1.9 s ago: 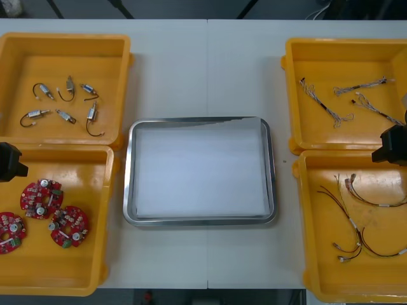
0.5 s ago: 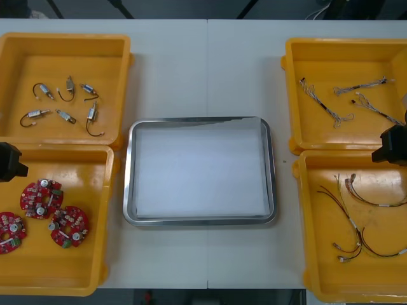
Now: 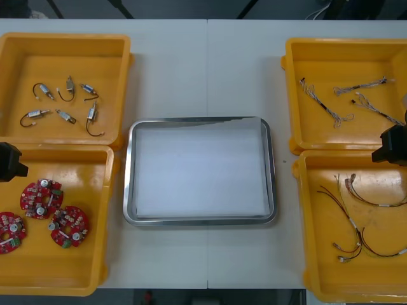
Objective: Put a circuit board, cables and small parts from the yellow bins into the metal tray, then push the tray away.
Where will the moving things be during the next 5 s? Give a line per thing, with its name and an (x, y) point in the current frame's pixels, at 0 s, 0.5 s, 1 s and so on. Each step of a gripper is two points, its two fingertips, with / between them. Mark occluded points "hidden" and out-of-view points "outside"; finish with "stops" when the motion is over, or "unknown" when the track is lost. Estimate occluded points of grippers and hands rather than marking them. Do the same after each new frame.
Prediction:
left gripper: (27, 168)/(26, 176) (27, 168)/(26, 176) (27, 169)/(26, 176) (27, 170)/(25, 178) (26, 171)/(25, 179) (25, 172)/(24, 180) outside outside outside (3, 189)/(3, 197) (9, 207)/(8, 215)
right gripper: (372, 154)/(373, 161) (372, 154)/(373, 161) (372, 154)/(373, 162) (374, 157)/(374, 164) (375, 159)/(376, 167) (379, 164)/(380, 171) (389, 179)/(393, 187) outside outside outside outside

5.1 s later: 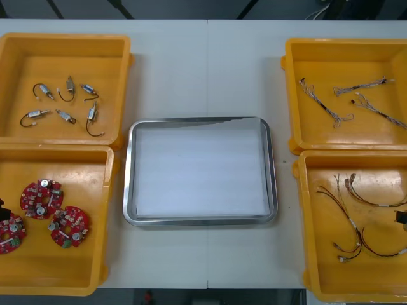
red, black and yellow cable: (396, 247) (396, 247) (395, 246) (394, 245) (396, 241) (399, 229) (402, 217) (404, 202) (405, 184) (403, 171) (385, 163)
left gripper: (10, 211)/(9, 219) (20, 214)/(18, 222) (27, 223)/(25, 231) (30, 224)/(29, 232) (33, 224)/(33, 233) (33, 225)/(32, 233) (32, 225)/(31, 233) (33, 223)/(32, 231) (35, 218)/(35, 226) stops
right gripper: outside outside outside (400, 251)/(401, 256) (400, 252)/(401, 256) outside outside outside outside (406, 172)/(406, 176) (391, 167)/(389, 171)

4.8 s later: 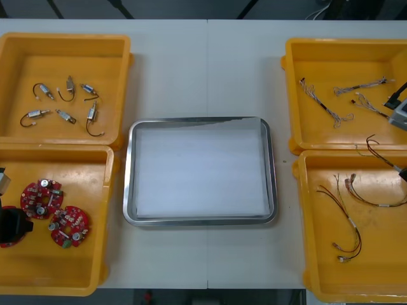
round red circuit board: (8, 227) (10, 227) (10, 227) (10, 227) (11, 227) (12, 227) (12, 227) (9, 227) (3, 225) (0, 207) (11, 182)
red, black and yellow cable: (394, 165) (371, 160) stops
left gripper: (33, 223)/(32, 231) (34, 215)/(32, 223) (34, 213)/(33, 222) (32, 213)/(31, 221) (31, 214)/(28, 223) (30, 216)/(26, 225) (29, 217)/(25, 227) (26, 216)/(21, 226) (15, 214)/(10, 224) (6, 195)/(2, 204) (18, 170)/(14, 177)
right gripper: (401, 170)/(399, 175) (376, 162)/(373, 166) stops

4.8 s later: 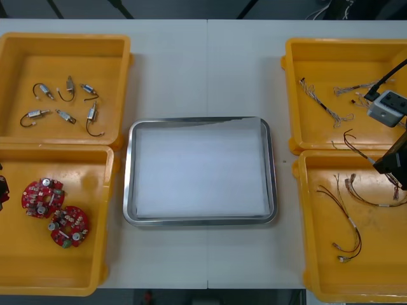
round red circuit board: (0, 190) (27, 170) (58, 157) (101, 170) (120, 176) (133, 181) (147, 185) (155, 189) (160, 192) stops
left gripper: (3, 178)/(0, 186) (40, 158)/(35, 165) (77, 145)/(71, 151) (118, 157)/(112, 163) (136, 164)/(130, 170) (148, 169)/(143, 175) (160, 174)/(155, 179) (168, 179)/(163, 184) (174, 181)/(166, 187) (179, 174)/(159, 189) (169, 162)/(146, 178)

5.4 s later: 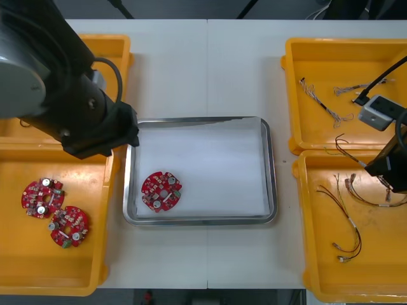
red, black and yellow cable: (363, 165) (325, 165) (275, 171) (239, 189) (234, 191) (228, 193) stops
left gripper: (137, 143)/(109, 154) (89, 110)/(63, 127) (50, 93)/(31, 115) (25, 79)/(15, 102) (27, 83)/(19, 106) (28, 87)/(23, 109) (34, 93)/(31, 115) (43, 101)/(40, 122) (44, 104)/(40, 124) (43, 106)/(40, 119) (43, 108)/(40, 117)
right gripper: (367, 165)/(364, 168) (328, 164)/(326, 169) (279, 172)/(277, 177) (244, 194)/(244, 199) (239, 196)/(239, 202) (234, 198)/(234, 205) (242, 186)/(241, 201) (266, 162)/(262, 182) (302, 127)/(292, 143) (348, 118)/(336, 134) (369, 112)/(357, 127)

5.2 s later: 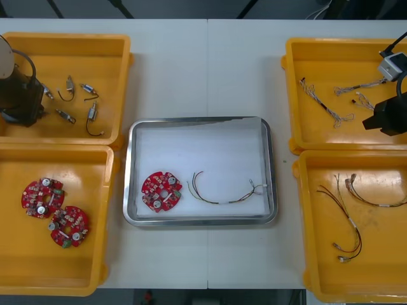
small silver solenoid with wire: (34, 114) (33, 111) (30, 105) (60, 108) (91, 111) (127, 124) (145, 136) (149, 145) (152, 151) (155, 155) (155, 156)
white wire bundle: (380, 112) (380, 112) (380, 112) (380, 112) (380, 112) (380, 112) (380, 112) (380, 112) (378, 112) (376, 113) (372, 104)
left gripper: (43, 109)/(40, 117) (43, 108)/(38, 116) (40, 104)/(32, 112) (70, 107)/(62, 114) (100, 111)/(92, 117) (136, 124)/(127, 130) (153, 136)/(144, 141) (157, 146)/(149, 151) (160, 151)/(152, 157) (163, 156)/(155, 161) (170, 154)/(151, 165)
right gripper: (375, 109)/(363, 123) (382, 104)/(371, 117) (383, 94)/(374, 105) (382, 100)/(374, 111) (381, 106)/(373, 116) (382, 109)/(375, 120) (382, 111)/(374, 122) (381, 111)/(372, 122) (380, 112)/(374, 120) (380, 112)/(376, 118) (374, 102)/(371, 106)

